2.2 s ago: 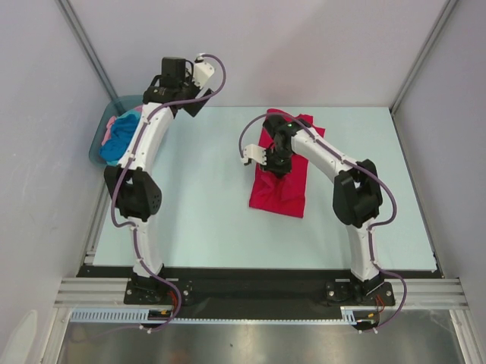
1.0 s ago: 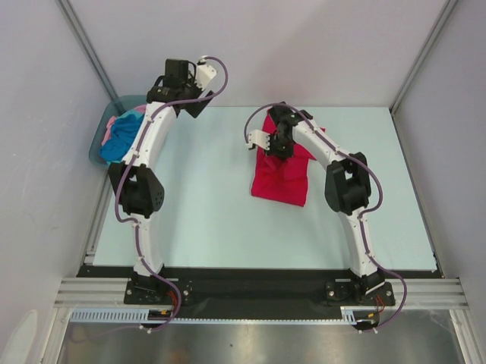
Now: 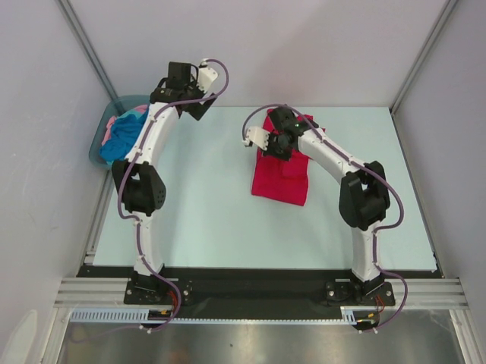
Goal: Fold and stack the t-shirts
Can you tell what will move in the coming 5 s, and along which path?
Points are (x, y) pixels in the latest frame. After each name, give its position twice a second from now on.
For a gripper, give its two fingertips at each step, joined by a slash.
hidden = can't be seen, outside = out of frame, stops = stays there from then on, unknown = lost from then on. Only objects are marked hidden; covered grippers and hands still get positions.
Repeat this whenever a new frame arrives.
robot's right gripper: (278, 158)/(278, 158) (281, 173)/(281, 173) (284, 181)/(285, 174) (288, 172)/(288, 172) (285, 179)/(288, 165) (281, 174)/(285, 163) (283, 178)/(287, 167) (281, 183)/(285, 172) (284, 172)/(284, 172) (302, 154)/(302, 154) (306, 152)/(308, 149)

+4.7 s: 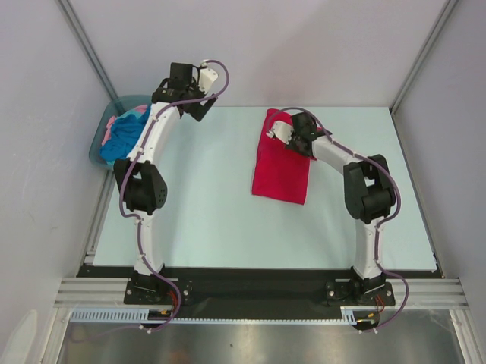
robot's left gripper: (181, 97)/(201, 112) (181, 97)/(201, 113) (205, 118)/(219, 136) (239, 144)/(252, 154) (256, 138)/(266, 138) (263, 151)/(272, 147) (257, 155)/(268, 152) (262, 153)/(273, 151) (263, 156)/(274, 154) (268, 156)/(268, 156) (267, 156)/(267, 156)
robot's right gripper: (306, 148)/(306, 148) (307, 154)/(313, 139) (307, 147)/(315, 134) (321, 156)/(331, 144) (325, 158)/(334, 145) (329, 156)/(338, 143) (326, 154)/(335, 141) (324, 153)/(332, 140) stops

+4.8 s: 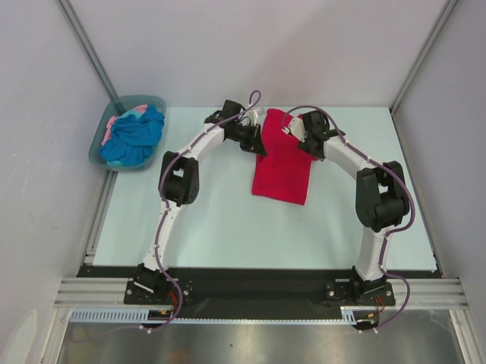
robot's left gripper: (267, 156)/(267, 156) (266, 155)/(266, 155) (266, 145)/(266, 145) (267, 145)/(267, 145) (246, 146)/(260, 159) (224, 130)/(242, 143) (206, 117)/(226, 129) (200, 114)/(220, 126) (190, 109)/(212, 121) (185, 101)/(207, 113) (185, 95)/(208, 107)
robot's right gripper: (324, 152)/(330, 141) (323, 152)/(330, 141) (322, 153)/(329, 142) (322, 153)/(329, 142) (322, 154)/(330, 141) (317, 149)/(317, 149) (301, 149)/(301, 149) (302, 147)/(302, 147) (273, 166)/(279, 151) (269, 164)/(277, 140) (263, 174)/(270, 150)

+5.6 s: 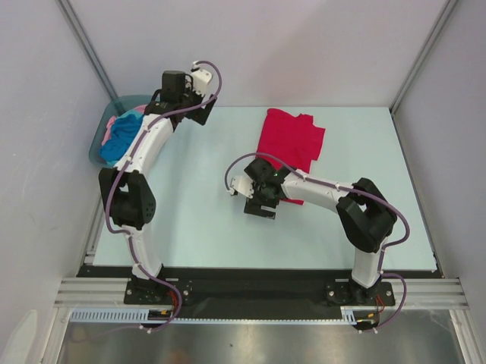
red t-shirt: (286, 155) (286, 155) (286, 155) (285, 162) (284, 167) (285, 163) (286, 159) stops
robot's left gripper: (186, 101)/(207, 114) (186, 99)/(208, 111) (184, 93)/(207, 105) (183, 78)/(206, 91) (183, 69)/(206, 83) (184, 70)/(207, 84) (187, 75)/(209, 88) (186, 75)/(208, 88) (185, 75)/(207, 88) (185, 80)/(208, 91) (185, 80)/(207, 92)
robot's right gripper: (267, 214)/(271, 191) (280, 211)/(285, 191) (285, 189)/(285, 189) (283, 195)/(283, 195) (283, 194)/(283, 194) (296, 165)/(296, 165) (294, 148)/(294, 148) (294, 140)/(294, 140) (292, 146)/(295, 124) (295, 133)/(298, 119) (296, 163)/(296, 163)

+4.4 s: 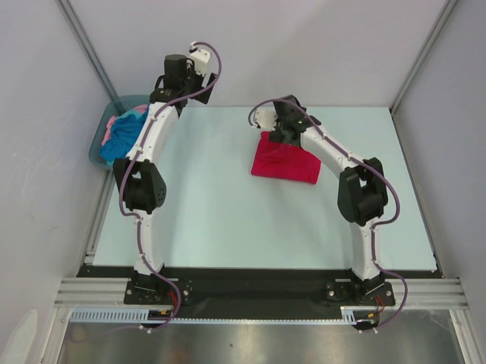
robot's left gripper: (185, 80)/(208, 91) (185, 80)/(207, 92) (184, 80)/(207, 92) (186, 84)/(208, 95) (187, 84)/(209, 95) (186, 85)/(208, 95) (186, 85)/(209, 96) (187, 88)/(209, 99) (188, 88)/(209, 99) (188, 91)/(210, 101) (191, 87)/(212, 99)
robot's right gripper: (294, 135)/(299, 115) (297, 161)/(297, 161) (283, 159)/(283, 159) (271, 131)/(271, 131) (265, 122)/(265, 122) (286, 136)/(286, 136) (282, 153)/(282, 153) (271, 140)/(271, 140) (268, 132)/(268, 132) (269, 139)/(269, 139) (272, 126)/(278, 116)

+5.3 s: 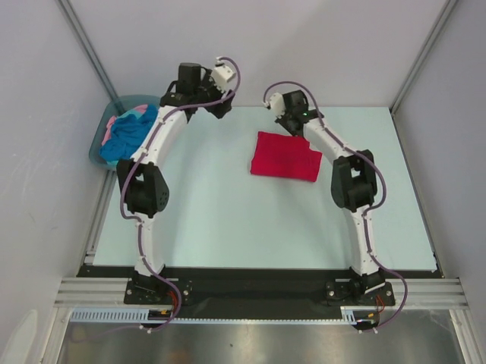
robot's left gripper: (218, 96)/(231, 109) (253, 130)/(253, 130) (265, 144)/(265, 144) (268, 139)/(268, 139) (266, 136)/(266, 136) (259, 136)/(259, 136) (255, 134)/(255, 134) (258, 129)/(258, 129) (266, 138)/(266, 138) (273, 124)/(273, 124) (282, 121)/(282, 121)
robot's right gripper: (295, 128)/(295, 128) (303, 150)/(303, 150) (300, 150)/(300, 150) (299, 153)/(299, 153) (299, 147)/(299, 147) (298, 150)/(298, 150) (297, 149)/(297, 149) (303, 144)/(303, 144) (317, 140)/(317, 140) (312, 135)/(312, 135) (303, 145)/(303, 145)

